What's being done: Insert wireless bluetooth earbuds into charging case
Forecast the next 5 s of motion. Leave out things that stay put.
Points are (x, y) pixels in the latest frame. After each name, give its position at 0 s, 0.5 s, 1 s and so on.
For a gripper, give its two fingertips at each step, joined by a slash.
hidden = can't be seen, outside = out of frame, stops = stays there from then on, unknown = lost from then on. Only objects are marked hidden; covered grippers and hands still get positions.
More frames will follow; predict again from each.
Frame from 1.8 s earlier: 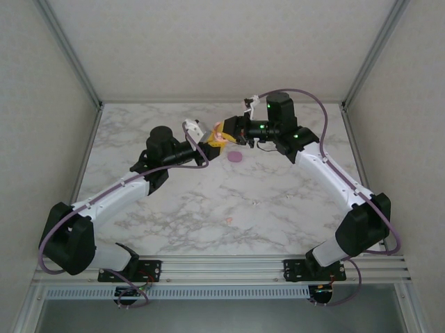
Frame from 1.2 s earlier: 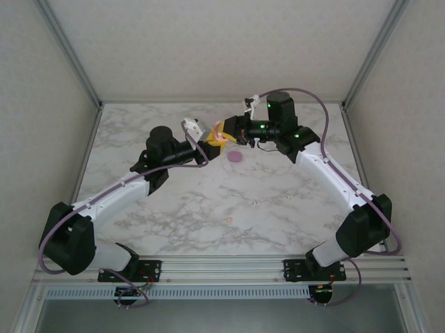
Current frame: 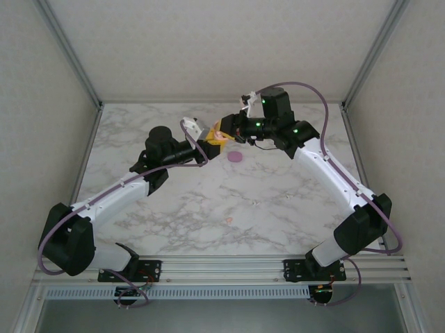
robot's right gripper: (217, 127)/(219, 129) (216, 127)/(220, 130) (219, 127)/(223, 130) (220, 128)/(224, 130) (220, 128)/(223, 130) (219, 129)/(223, 131) (220, 129)/(226, 131) (223, 127)/(227, 129) (222, 129)/(226, 129) (223, 132)/(226, 129) (225, 139)/(226, 134)

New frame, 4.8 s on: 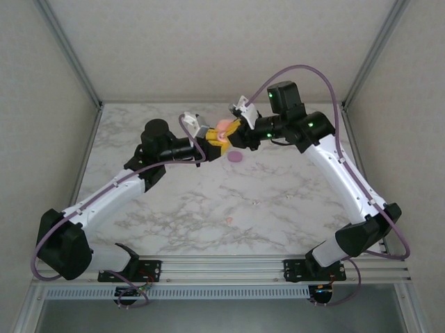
pink charging case: (225, 129) (225, 134) (227, 134) (227, 130) (217, 126) (200, 125) (197, 125) (196, 125) (197, 127) stops
pink earbud: (222, 135) (222, 139) (224, 139) (224, 135) (215, 132) (198, 130) (195, 130) (195, 131) (196, 132) stops
robot's left gripper: (227, 137)/(229, 145) (228, 143)/(230, 150) (228, 142)/(230, 150) (229, 138)/(231, 146) (217, 133)/(222, 139) (198, 129)/(204, 134) (195, 130)/(202, 136) (195, 130)/(201, 136) (196, 132)/(202, 138) stops
robot's right gripper: (224, 136)/(226, 131) (224, 142)/(225, 134) (223, 146)/(224, 132) (226, 137)/(231, 121) (249, 139)/(258, 138) (232, 204)/(241, 206) (224, 216)/(231, 219) (226, 218)/(231, 221) stops

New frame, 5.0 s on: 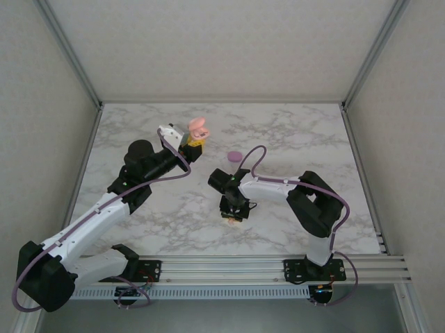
pink charging case: (199, 128) (199, 128) (199, 129) (208, 134) (220, 137) (222, 138) (223, 138) (223, 137) stops
pink earbud: (197, 134) (197, 134) (197, 134) (206, 139) (216, 142) (218, 143) (220, 143) (220, 142) stops
pink earbud: (230, 221) (230, 221) (230, 221) hidden (224, 142) (226, 143) (228, 143) (226, 142) stops
robot's left gripper: (197, 133)/(203, 139) (197, 133)/(204, 139) (197, 134)/(204, 140) (204, 136)/(209, 143) (220, 141)/(223, 149) (222, 144)/(224, 152) (223, 145)/(225, 153) (223, 143)/(225, 151) (223, 142)/(225, 150) stops
robot's right gripper: (228, 217)/(233, 218) (227, 218)/(232, 219) (228, 219)/(232, 219) (231, 170)/(235, 171) (223, 136)/(226, 136) (224, 135)/(226, 135) (228, 136)/(231, 136) (228, 136)/(231, 135) (228, 135)/(234, 134) (231, 130)/(236, 130) (234, 132)/(238, 132)

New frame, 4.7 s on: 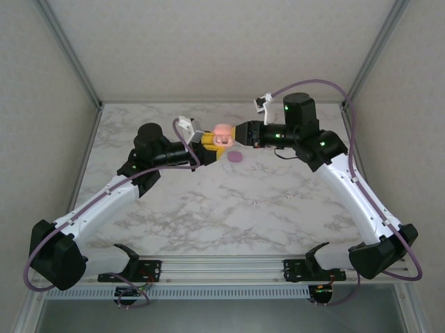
pink charging case: (223, 135) (224, 134) (224, 135) (225, 139) (225, 140) (224, 136) (223, 133) (240, 138) (253, 145) (254, 154) (255, 163)
robot's left gripper: (222, 140)/(225, 148) (222, 139)/(225, 147) (223, 140)/(226, 148) (223, 144)/(226, 152) (223, 141)/(226, 149) (224, 135)/(228, 143) (225, 133)/(229, 141) (223, 129)/(231, 145) (196, 130)/(210, 137) (188, 133)/(204, 132) (188, 139)/(203, 138)
robot's right gripper: (232, 131)/(236, 131) (234, 132)/(237, 132) (230, 134)/(233, 134) (239, 113)/(249, 115) (226, 128)/(236, 131) (225, 134)/(229, 140) (222, 131)/(224, 137) (228, 131)/(230, 135) (250, 156)/(253, 160) (248, 161)/(252, 164) (250, 157)/(262, 164)

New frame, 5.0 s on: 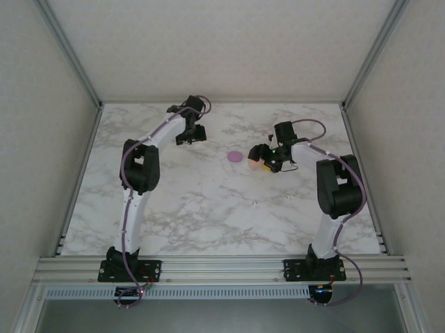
white charging case: (191, 145) (191, 145) (191, 145) (199, 172) (204, 189) (204, 189) (205, 190) (207, 193) (208, 174) (207, 166) (207, 163)
robot's left gripper: (188, 139)/(203, 138) (192, 141)/(205, 140) (194, 146)/(203, 145) (201, 190)/(211, 184) (190, 181)/(209, 168) (139, 166)/(161, 155) (137, 163)/(160, 155) (142, 160)/(164, 153) (179, 145)/(193, 152) (198, 152)/(204, 161) (205, 159)/(207, 163)
robot's right gripper: (250, 158)/(262, 164) (254, 149)/(267, 156) (256, 155)/(270, 162) (258, 165)/(272, 170) (240, 175)/(255, 174) (204, 195)/(219, 185) (196, 192)/(209, 182) (201, 193)/(208, 186) (205, 175)/(208, 163) (205, 167)/(209, 155) (204, 165)/(208, 153)

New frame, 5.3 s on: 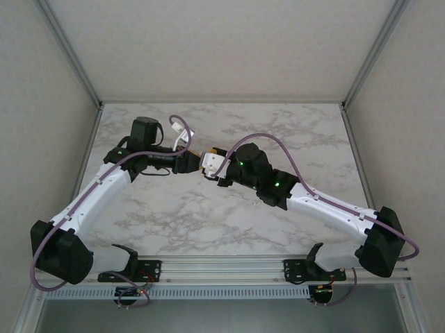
white charging case: (207, 162) (207, 162) (207, 153) (212, 145) (214, 144) (212, 145) (208, 145) stops
robot's left gripper: (205, 160)/(207, 163) (207, 160)/(209, 162) (206, 152)/(207, 156) (213, 145)/(214, 149) (214, 145)/(216, 149) (214, 145)/(216, 149) (208, 147)/(210, 151) stops
robot's right gripper: (204, 165)/(208, 153) (204, 164)/(208, 152) (229, 144)/(240, 133) (220, 149)/(226, 142) (220, 142)/(226, 138) (234, 128)/(246, 125) (284, 180)/(296, 186) (280, 181)/(291, 186) (282, 191)/(293, 196) stops

